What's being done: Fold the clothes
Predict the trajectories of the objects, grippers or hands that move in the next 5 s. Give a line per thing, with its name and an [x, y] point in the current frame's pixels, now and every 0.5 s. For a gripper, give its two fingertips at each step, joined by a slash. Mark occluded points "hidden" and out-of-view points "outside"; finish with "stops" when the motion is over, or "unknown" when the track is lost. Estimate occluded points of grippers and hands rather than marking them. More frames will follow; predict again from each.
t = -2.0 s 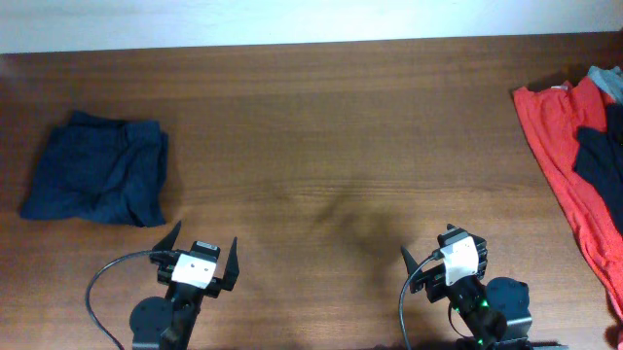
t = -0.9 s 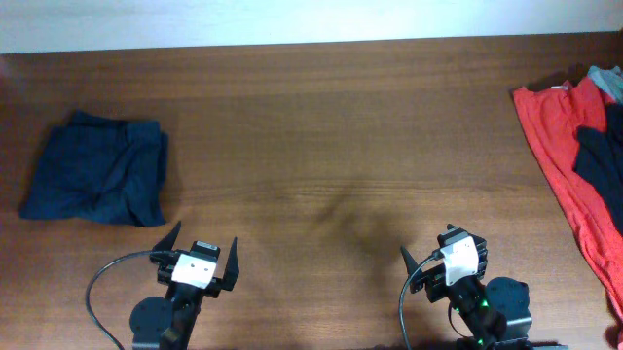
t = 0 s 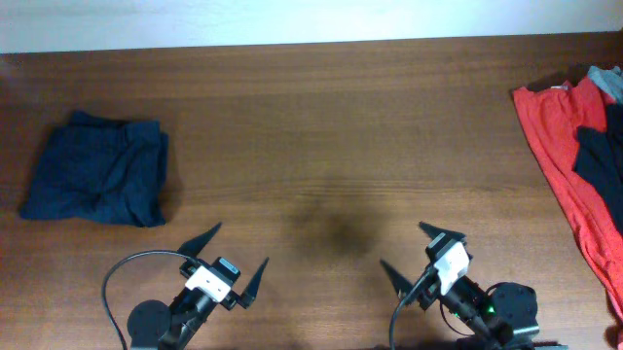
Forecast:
robot's left gripper: [221, 226]/[264, 258] [222, 217]/[267, 255] [217, 151]/[265, 181] [208, 168]/[255, 180] [194, 176]/[244, 179] stops
robot's right gripper: [382, 261]/[419, 225] [384, 269]/[417, 226] [385, 240]/[416, 202] [418, 191]/[465, 199] [516, 153]/[554, 193] outside outside outside outside outside outside

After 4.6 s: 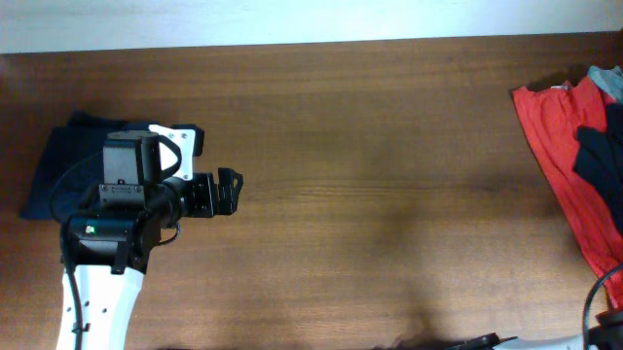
dark T-shirt: [607, 165] [607, 165] [607, 164] [606, 156] [560, 151] [416, 162] [319, 185] [347, 193] [349, 192] [349, 192] [355, 189]
robot's left gripper: [190, 179]/[240, 179] [190, 179]/[240, 179] [191, 177]/[240, 177] [193, 178]/[242, 177] [182, 140]/[235, 142] [88, 83]/[170, 82] [85, 95]/[166, 91] [134, 124]/[200, 122] [209, 129]/[255, 131] [237, 146]/[278, 152] [236, 148]/[278, 154]
robot's right gripper: outside outside outside outside outside [387, 89]/[388, 89] [382, 118]/[382, 118] [424, 131]/[462, 140] [399, 146]/[430, 150] [372, 169]/[394, 173] [398, 173]/[399, 173]

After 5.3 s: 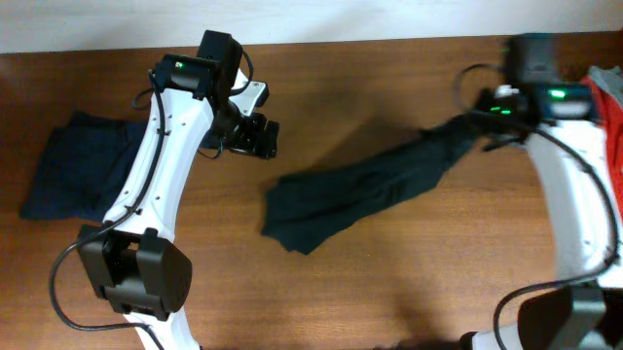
dark T-shirt: [362, 187] [399, 194] [399, 194] [399, 194] [399, 194] [399, 194] [389, 189] [337, 163] [331, 163] stops
robot's left gripper: [233, 146]/[276, 153] [234, 144]/[276, 151] [265, 144]/[299, 161] [237, 151]/[273, 165] [237, 151]/[273, 165] [237, 151]/[273, 165] [226, 147]/[263, 159] [209, 126]/[249, 136] [211, 125]/[251, 134] [259, 172]/[290, 178] [278, 175]/[300, 181]
robot's right gripper: [486, 124]/[486, 124] [495, 143]/[518, 155] [419, 150]/[441, 153] [384, 177]/[403, 174] [384, 179]/[404, 175] [384, 177]/[391, 175] [389, 143]/[389, 143] [327, 77]/[327, 77] [393, 81]/[411, 81] [398, 123]/[433, 126] [410, 127]/[445, 133]

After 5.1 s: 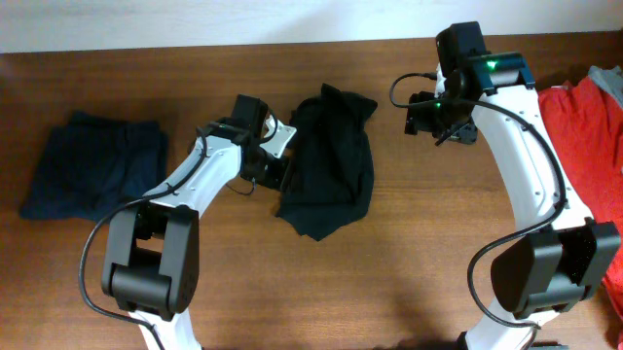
dark T-shirt: [330, 162] [321, 157] [311, 151] [302, 146] [274, 108] [255, 92] [241, 90] [227, 88] [217, 74] [206, 62] [187, 73]
robot's left gripper: [280, 177]/[302, 183] [288, 188]/[295, 190] [285, 161]/[286, 161] [267, 119]/[267, 119] [260, 66]/[260, 66] outside outside outside outside outside outside
robot's right gripper: [410, 128]/[445, 134] [410, 130]/[445, 137] [411, 132]/[446, 138] [410, 132]/[446, 138] [390, 143]/[424, 144] [367, 146]/[397, 145] [321, 160]/[348, 152] [280, 144]/[292, 128] [269, 153]/[283, 145] [302, 130]/[310, 127] [241, 202]/[247, 190]

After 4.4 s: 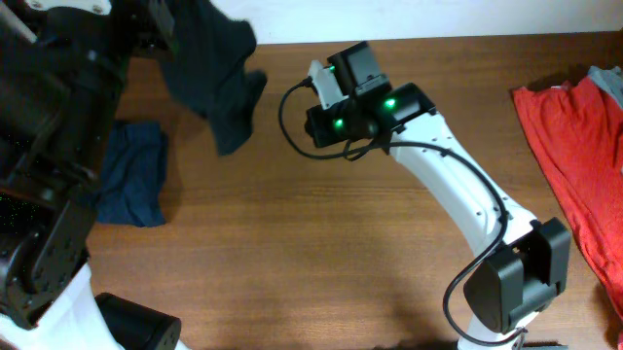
dark T-shirt: [209, 60] [191, 71] [172, 82] [154, 92] [166, 54] [151, 78] [148, 83] [167, 79] [168, 93] [172, 89] [175, 87]
robot's right gripper: [307, 127]/[312, 126] [249, 184]/[255, 176] [236, 219]/[241, 204] [202, 236]/[207, 215] [202, 205]/[215, 185] [200, 214]/[212, 194] [212, 195]/[224, 176] [214, 190]/[227, 168] [224, 171]/[239, 151] [221, 180]/[235, 158] [234, 186]/[247, 166]

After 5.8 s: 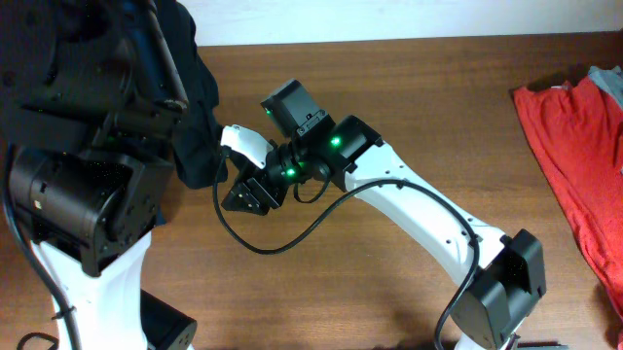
dark T-shirt: [177, 87] [177, 87] [181, 82] [188, 89] [186, 100] [202, 105] [224, 109] [286, 113] [338, 128] [350, 181] [365, 199]
robot's left gripper: outside outside outside outside outside outside outside outside [146, 53]/[150, 53] [208, 110]/[209, 110] [213, 146]/[214, 146]
robot's right gripper: [224, 207]/[235, 186] [213, 188]/[224, 164] [211, 172]/[224, 147] [223, 148]/[240, 125] [212, 163]/[222, 139] [221, 164]/[222, 164] [331, 116]/[332, 115] [478, 87]/[479, 87] [528, 102]/[529, 102] [515, 165]/[516, 165] [486, 174]/[486, 174]

